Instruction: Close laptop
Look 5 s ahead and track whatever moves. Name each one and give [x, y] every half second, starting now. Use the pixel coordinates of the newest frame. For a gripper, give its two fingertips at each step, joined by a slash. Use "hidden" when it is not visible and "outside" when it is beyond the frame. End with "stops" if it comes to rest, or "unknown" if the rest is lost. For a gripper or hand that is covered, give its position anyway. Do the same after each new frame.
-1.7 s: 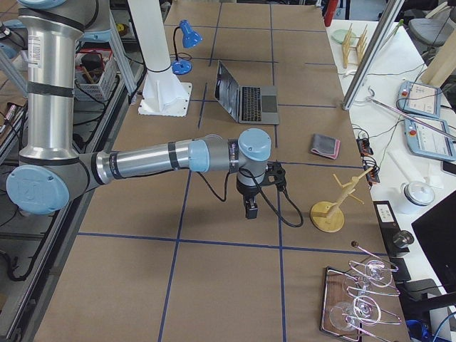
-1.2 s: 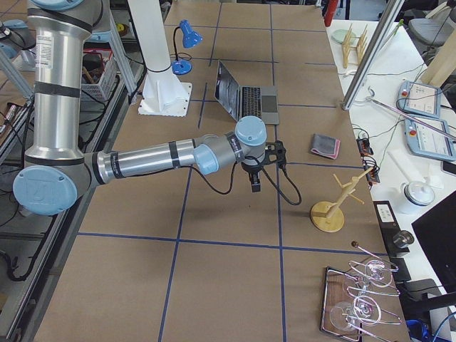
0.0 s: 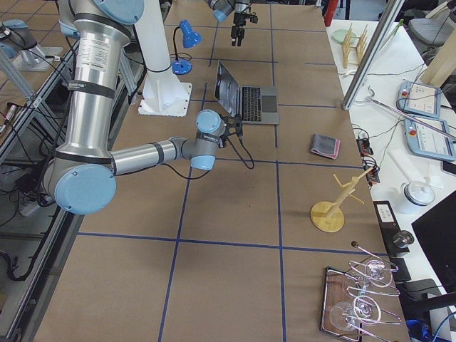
robot's left gripper: [240, 47]/[235, 47] [225, 60]/[222, 59] [217, 68]/[217, 68] [218, 69]/[218, 69] [218, 69]/[217, 69] [218, 68]/[218, 68] [219, 68]/[219, 68] [220, 68]/[220, 68] [227, 65]/[227, 65] [233, 63]/[233, 63] [240, 63]/[240, 63]
robot's right gripper: [224, 126]/[226, 142] [211, 128]/[211, 130] [204, 119]/[204, 119] [210, 109]/[210, 109] [212, 106]/[212, 106] [216, 104]/[216, 104] [217, 104]/[217, 104] [217, 98]/[217, 98] [222, 97]/[222, 97] [231, 92]/[231, 92] [241, 92]/[241, 92]

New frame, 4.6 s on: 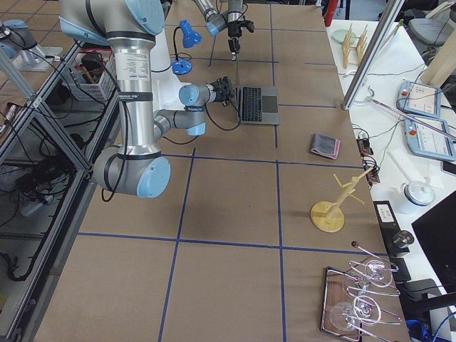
grey laptop: [249, 97] [251, 97] [254, 98] [257, 99] [259, 103] stops
robot's left gripper: [235, 62]/[235, 62] [242, 63]/[242, 63] [250, 67]/[250, 67] [257, 73]/[257, 73] [264, 82]/[264, 82] [267, 86]/[267, 86] [269, 78]/[269, 79] [270, 56]/[271, 61] [275, 28]/[272, 34] [272, 1]/[268, 8] outside/[256, 2]
robot's right gripper: [233, 92]/[233, 92] [243, 92]/[243, 92] [255, 93]/[255, 93] [265, 102]/[265, 102] [270, 112]/[270, 112] [270, 114]/[270, 114] [275, 115]/[274, 120] [278, 123]/[278, 137] [276, 144]/[281, 160] [263, 183]/[271, 204] [251, 199]/[258, 222]

